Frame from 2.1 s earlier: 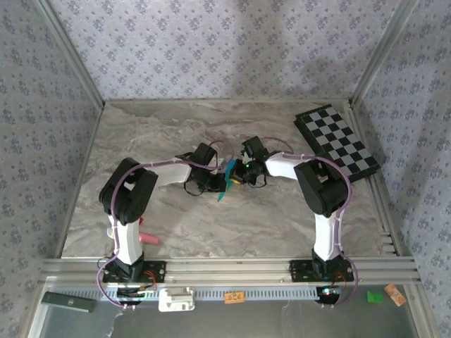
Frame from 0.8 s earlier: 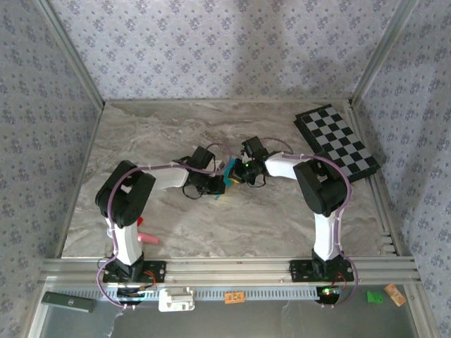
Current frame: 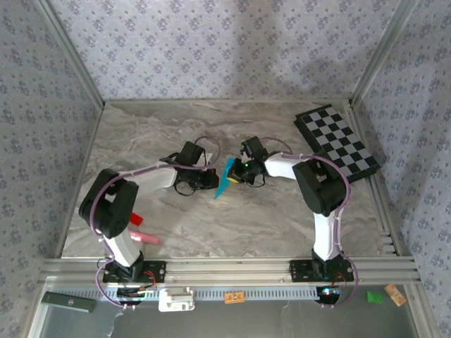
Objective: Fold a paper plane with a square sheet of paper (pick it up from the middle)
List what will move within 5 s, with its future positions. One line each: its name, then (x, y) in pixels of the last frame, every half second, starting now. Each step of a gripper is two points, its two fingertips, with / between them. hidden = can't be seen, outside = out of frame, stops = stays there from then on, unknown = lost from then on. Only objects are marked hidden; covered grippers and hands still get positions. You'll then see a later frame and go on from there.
robot's left gripper: (218, 185)/(218, 185) (225, 183)/(225, 183) (225, 185)/(225, 185) (225, 185)/(225, 185) (225, 185)/(225, 185) (225, 185)/(225, 185) (225, 185)/(226, 185) (226, 185)/(226, 185) (226, 185)/(226, 185) (226, 185)/(226, 185) (204, 154)/(214, 151)
robot's right gripper: (229, 178)/(229, 178) (229, 178)/(229, 178) (229, 177)/(230, 177) (238, 170)/(239, 170) (240, 170)/(242, 170) (244, 167)/(245, 167) (256, 156)/(256, 156) (237, 170)/(238, 170) (234, 174)/(235, 174) (258, 157)/(258, 157) (256, 149)/(266, 153)

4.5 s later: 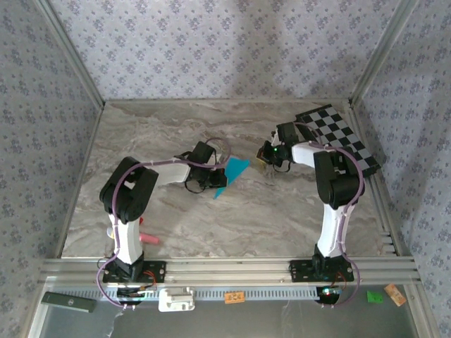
blue paper plane: (231, 173) (231, 173) (231, 173) (231, 173) (231, 173) (230, 174) (229, 174) (220, 176) (210, 178) (204, 180) (206, 180)
robot's left gripper: (226, 185)/(226, 185) (203, 154)/(213, 151) (155, 162)/(176, 155) (150, 161)/(173, 154) (149, 162)/(172, 154) (149, 162)/(172, 154) (149, 162)/(172, 154) (146, 163)/(168, 155) (144, 168)/(164, 157) (176, 181)/(188, 172) (193, 183)/(201, 179)
robot's right gripper: (258, 157)/(258, 157) (256, 149)/(266, 153) (228, 159)/(245, 164) (224, 166)/(240, 169) (228, 173)/(241, 175) (235, 173)/(242, 175) (238, 173)/(242, 174) (229, 160)/(229, 160) (207, 169)/(207, 169) (212, 175)/(212, 175) (213, 175)/(214, 175)

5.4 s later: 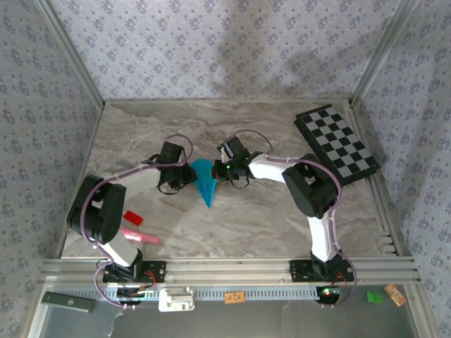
blue paper plane: (205, 180) (207, 178) (213, 175) (211, 177) (212, 178) (212, 178) (213, 179) (215, 179) (218, 180) stops
robot's left gripper: (192, 180)/(195, 179) (194, 176)/(194, 176) (198, 173)/(198, 173) (199, 175)/(199, 175) (201, 175)/(201, 175) (201, 176)/(201, 176) (201, 176)/(201, 176) (201, 176)/(201, 176) (198, 177)/(200, 175) (174, 172)/(184, 164) (163, 177)/(180, 163)
robot's right gripper: (213, 175)/(213, 175) (217, 172)/(217, 172) (226, 173)/(226, 173) (225, 173)/(230, 174) (213, 173)/(222, 173) (210, 180)/(221, 180) (207, 183)/(219, 182) (208, 184)/(217, 184) (215, 186)/(218, 185) (224, 185)/(226, 184) (223, 184)/(228, 184)

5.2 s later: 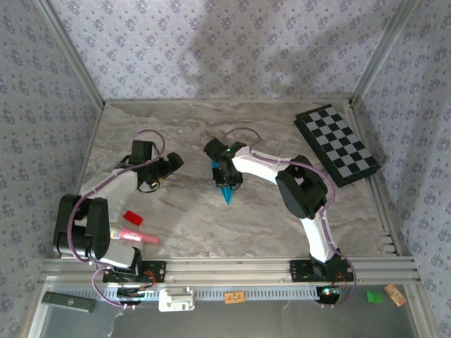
blue paper plane: (222, 180) (223, 180) (229, 161) (234, 145) (235, 145) (234, 144) (235, 144) (238, 143) stops
robot's left gripper: (163, 178)/(180, 164) (161, 178)/(178, 164) (160, 179)/(177, 164) (160, 180)/(177, 165) (160, 180)/(177, 165) (160, 180)/(177, 165) (160, 180)/(177, 165) (159, 179)/(176, 164) (140, 159)/(160, 145) (106, 171)/(129, 157) (112, 168)/(136, 161)
robot's right gripper: (224, 185)/(228, 184) (225, 186)/(227, 185) (232, 154)/(233, 154) (236, 151)/(238, 151) (236, 153)/(241, 152) (233, 153)/(243, 152) (235, 151)/(243, 151) (235, 147)/(245, 147) (245, 126)/(266, 127) (304, 154)/(329, 160) (307, 161)/(332, 164)

